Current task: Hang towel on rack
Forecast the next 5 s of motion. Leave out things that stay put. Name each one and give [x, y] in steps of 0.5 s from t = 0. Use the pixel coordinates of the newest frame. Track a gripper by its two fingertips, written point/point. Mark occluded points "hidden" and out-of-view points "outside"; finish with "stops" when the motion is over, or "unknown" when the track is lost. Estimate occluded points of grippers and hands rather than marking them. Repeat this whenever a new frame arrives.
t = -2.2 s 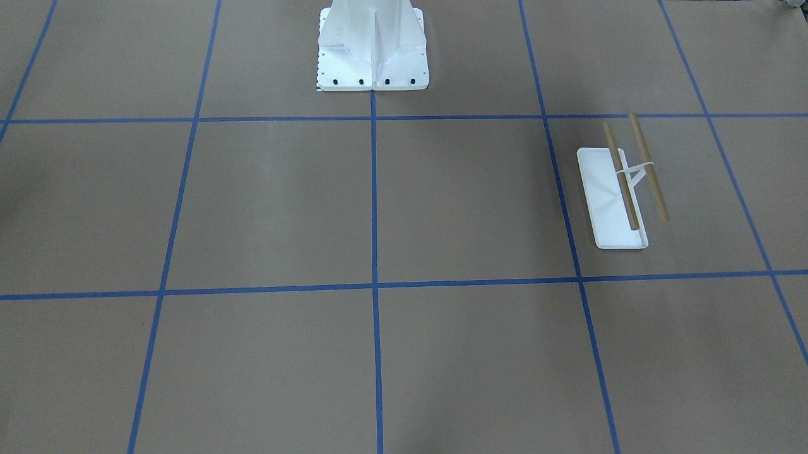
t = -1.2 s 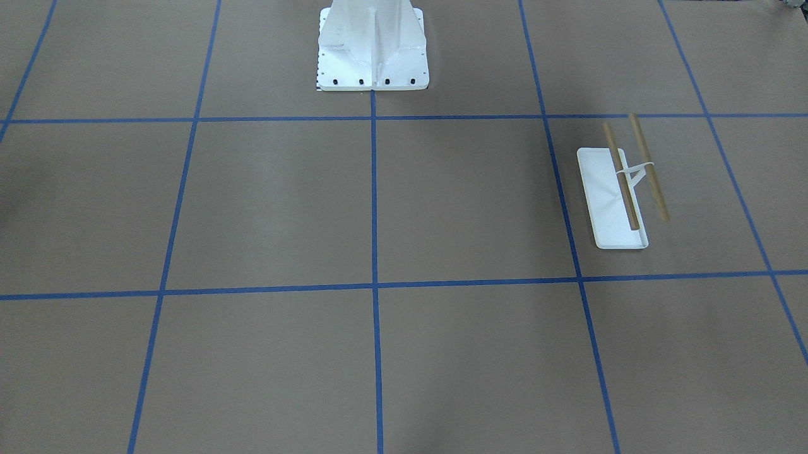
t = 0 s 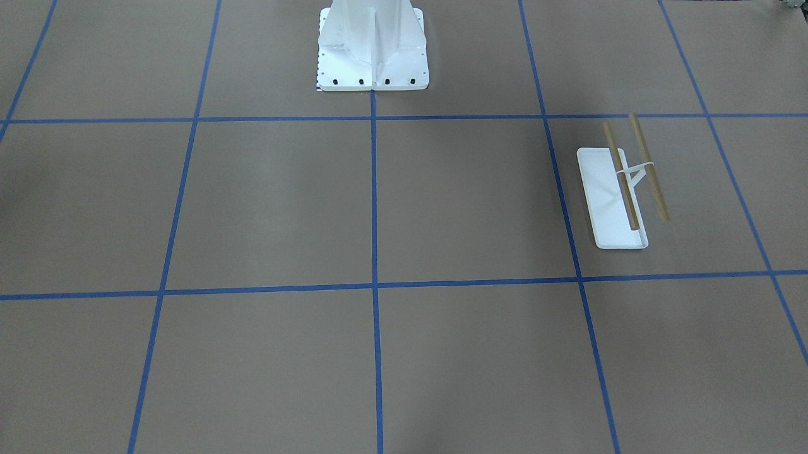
blue towel: hidden hidden hidden hidden hidden [15, 303] [96, 272] [199, 233] [259, 201] [288, 174] [293, 154]
robot's left gripper: outside outside outside outside outside [742, 232]/[698, 236] [594, 220]/[553, 231] [486, 194]/[441, 200] [421, 190]/[374, 190] [394, 190]/[345, 189] [379, 188]/[331, 188]
robot's right gripper: outside outside outside outside outside outside [93, 214]/[92, 214] [203, 185]/[202, 185] [265, 152]/[265, 153] [292, 113]/[292, 113] [292, 92]/[291, 93]

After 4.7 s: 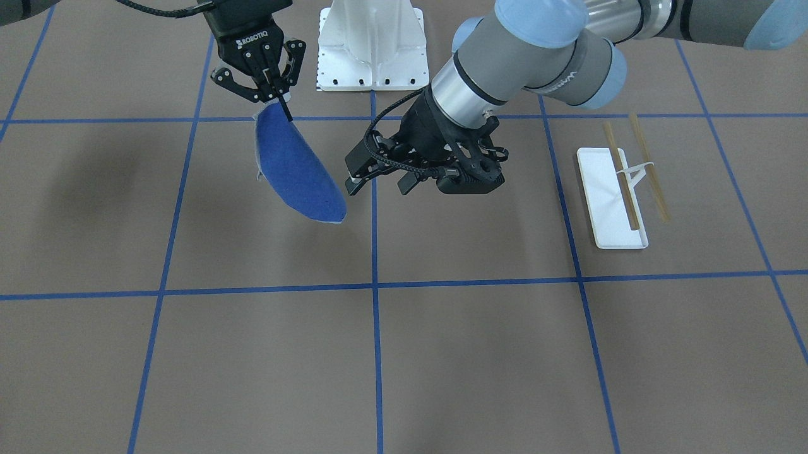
blue towel: [298, 165] [290, 148] [282, 131] [274, 114] [274, 113] [274, 113] [304, 138] [363, 187] [422, 237] [475, 221] [526, 184]
robot's left gripper: [386, 188]/[338, 188] [380, 190]/[332, 190] [375, 195]/[327, 198] [355, 196]/[308, 200] [348, 195]/[306, 199] [340, 195]/[308, 197] [322, 196]/[322, 196] [332, 206]/[331, 206] [382, 217]/[382, 218] [439, 202]/[438, 202] [530, 162]/[529, 162]
robot's right gripper: [296, 103]/[295, 104] [285, 88]/[284, 88] [274, 70]/[273, 70] [272, 54]/[271, 55] [273, 52]/[272, 52] [274, 53]/[272, 53] [274, 51]/[273, 52] [273, 41]/[256, 49] [236, 45]/[171, 69] [173, 93]/[97, 112] [110, 139]/[31, 158]

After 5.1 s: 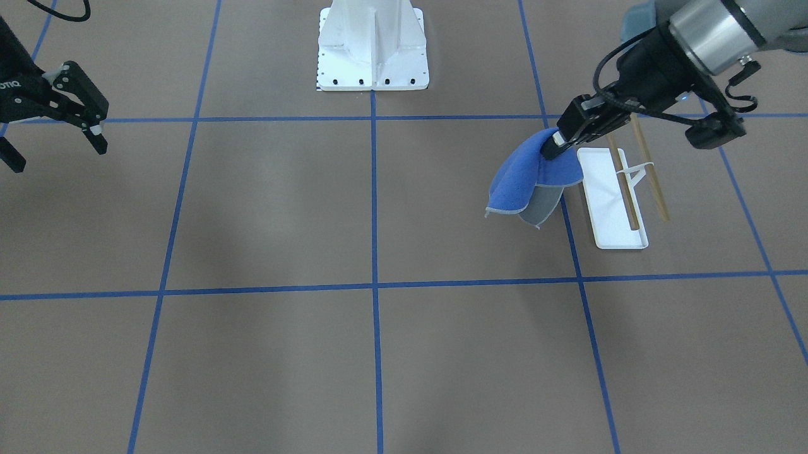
blue towel: [534, 178] [573, 170] [625, 172] [628, 171] [627, 168] [635, 167] [640, 165] [639, 167] [636, 169] stops
robot's left gripper: [543, 156]/[543, 156] [614, 150]/[614, 150] [661, 154]/[661, 154] [652, 150]/[651, 150] [663, 152]/[663, 152] [677, 149]/[676, 149] [695, 150]/[694, 150] [707, 159]/[706, 159] [741, 165]/[714, 172] [787, 171]/[746, 176] outside
robot's right gripper: [102, 147]/[22, 165] [52, 196]/outside [7, 227]/outside outside outside outside outside outside outside outside outside

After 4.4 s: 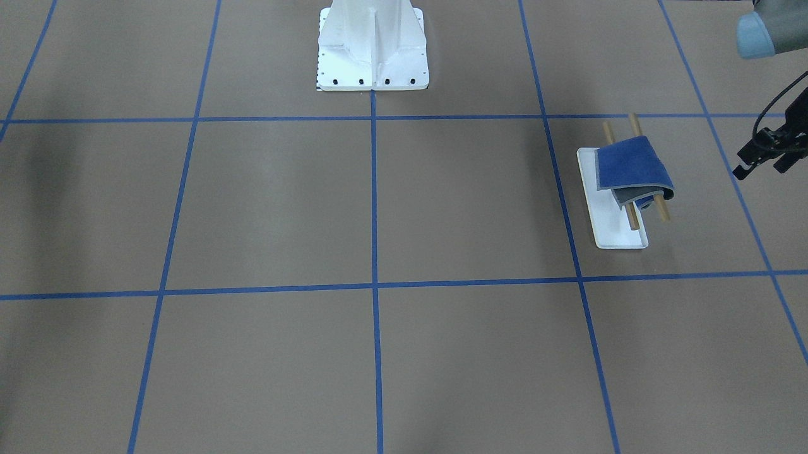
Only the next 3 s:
robot's left gripper: [775, 171]/[737, 177] outside/[800, 180] outside outside outside outside outside

